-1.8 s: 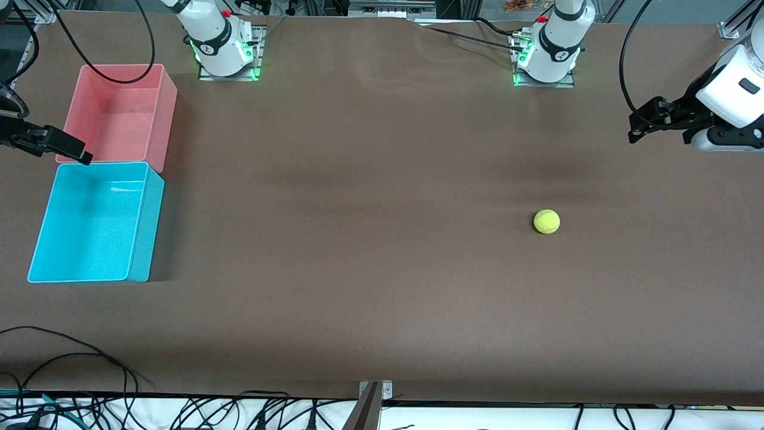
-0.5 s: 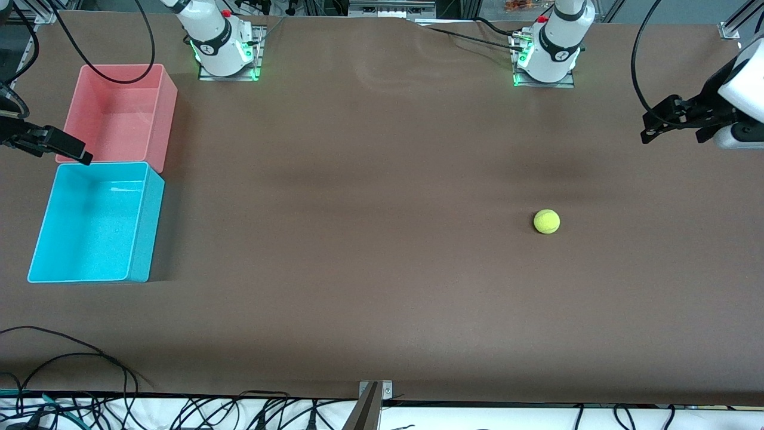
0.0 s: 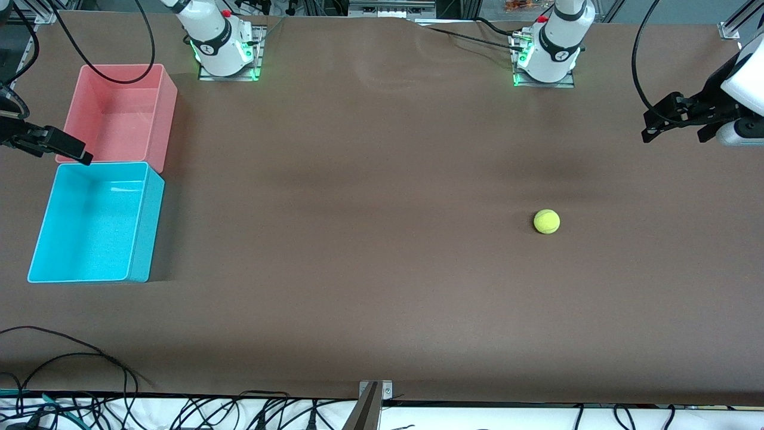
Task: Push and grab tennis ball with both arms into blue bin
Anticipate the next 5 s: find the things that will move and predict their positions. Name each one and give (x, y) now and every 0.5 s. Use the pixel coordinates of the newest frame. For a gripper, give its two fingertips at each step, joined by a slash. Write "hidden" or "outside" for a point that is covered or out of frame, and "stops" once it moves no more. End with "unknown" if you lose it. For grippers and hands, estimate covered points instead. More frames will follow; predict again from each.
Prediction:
robot's left gripper: (646, 137)/(697, 137) (645, 137)/(696, 137) (645, 137)/(696, 137) (645, 137)/(696, 137) (645, 137)/(696, 137) (645, 137)/(696, 137) (645, 137)/(696, 137) (644, 137)/(696, 137) (648, 141)/(698, 140) (635, 157)/(681, 155) (621, 174)/(664, 172)

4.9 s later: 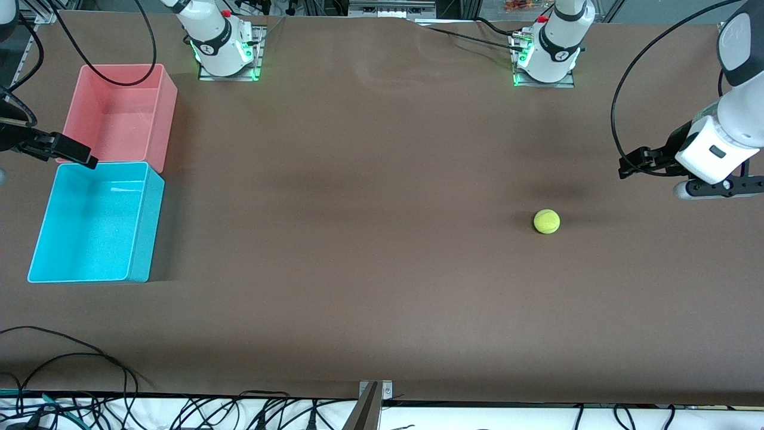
robot's left gripper: (622, 173)/(665, 170) (616, 181)/(657, 178) (599, 195)/(637, 195) (588, 191)/(619, 201) (593, 196)/(597, 200) (597, 208)/(597, 209) (582, 214)/(582, 214) (569, 219)/(569, 219) (566, 221)/(566, 221) stops

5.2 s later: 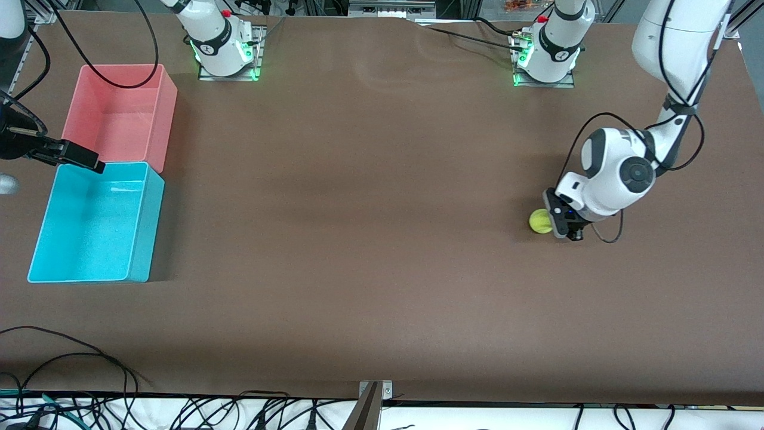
yellow tennis ball: (542, 221) (470, 211) (409, 201) (355, 194) (315, 192) (284, 193) (264, 189) (256, 188) stops
robot's left gripper: (553, 227)/(553, 227) (517, 228)/(517, 229) (533, 233)/(533, 233) (552, 228)/(554, 233) (561, 205)/(576, 232) (569, 202)/(589, 233) (588, 193)/(611, 224) (616, 159)/(643, 195) (633, 127)/(674, 154) (624, 106)/(675, 121) (628, 110)/(680, 112)
robot's right gripper: (58, 162)/(101, 169) (58, 162)/(101, 169) (62, 166)/(105, 169) (76, 169)/(119, 167) (87, 175)/(128, 160) (95, 183)/(129, 154) (108, 185)/(137, 153) (150, 180)/(179, 153) (180, 165)/(214, 147) (205, 168)/(236, 150) (225, 173)/(256, 161)

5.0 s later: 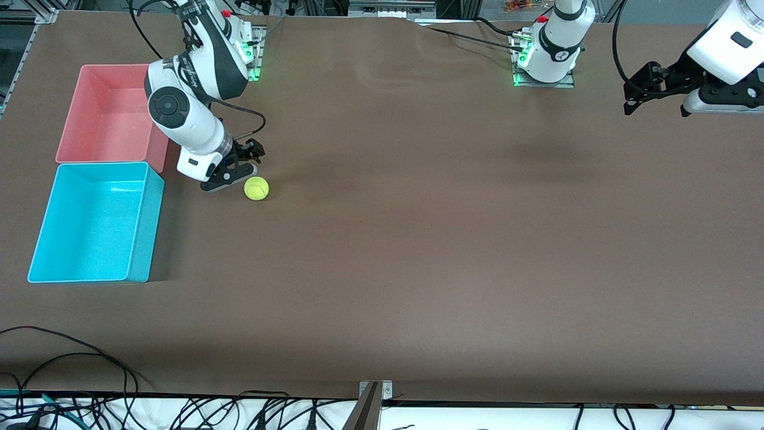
yellow tennis ball: (257, 188) (257, 188) (257, 188) (257, 188) (258, 189) (259, 190) (249, 192) (204, 193) (147, 193) (114, 199) (99, 205)
robot's left gripper: (628, 110)/(680, 112) (634, 141)/(684, 140) (630, 142)/(677, 139) (630, 141)/(678, 141) (639, 141)/(688, 142) stops
robot's right gripper: (226, 173)/(257, 161) (235, 180)/(265, 169) (238, 188)/(267, 177) (241, 192)/(269, 183) (246, 192)/(273, 184) (255, 194)/(273, 189) (247, 197)/(264, 193) (198, 199)/(216, 193) (141, 199)/(161, 192) (106, 200)/(125, 191) (99, 214)/(116, 204)

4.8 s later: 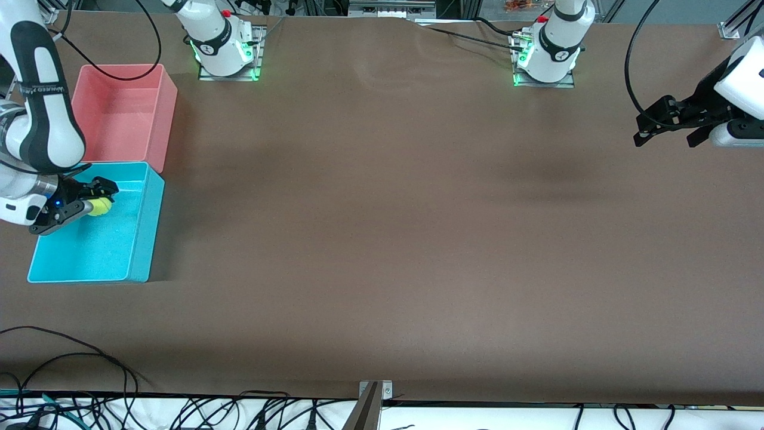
robot's right gripper: (97, 211)/(115, 201) (105, 213)/(121, 203) (101, 214)/(116, 204) (102, 214)/(119, 203) (96, 214)/(117, 201) (93, 214)/(117, 197) (73, 219)/(99, 200) (57, 230)/(87, 211) (60, 227)/(95, 210) (52, 215)/(91, 201) (31, 182)/(77, 178)

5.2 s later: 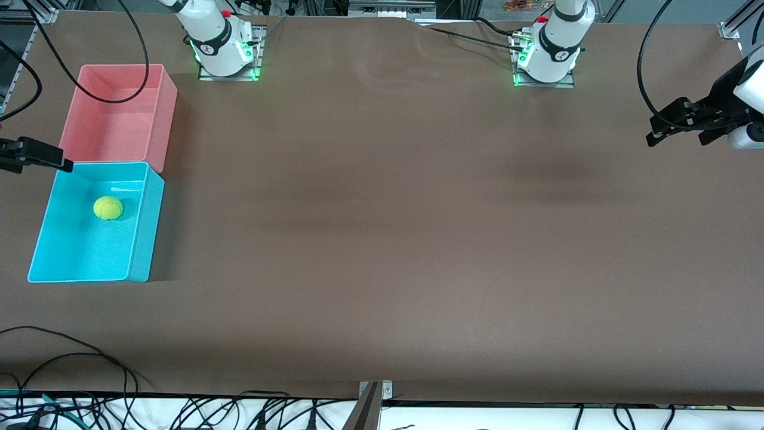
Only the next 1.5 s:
robot's right gripper: (24, 168)/(70, 167) (39, 147)/(81, 156) (33, 158)/(77, 166) (31, 152)/(74, 160)

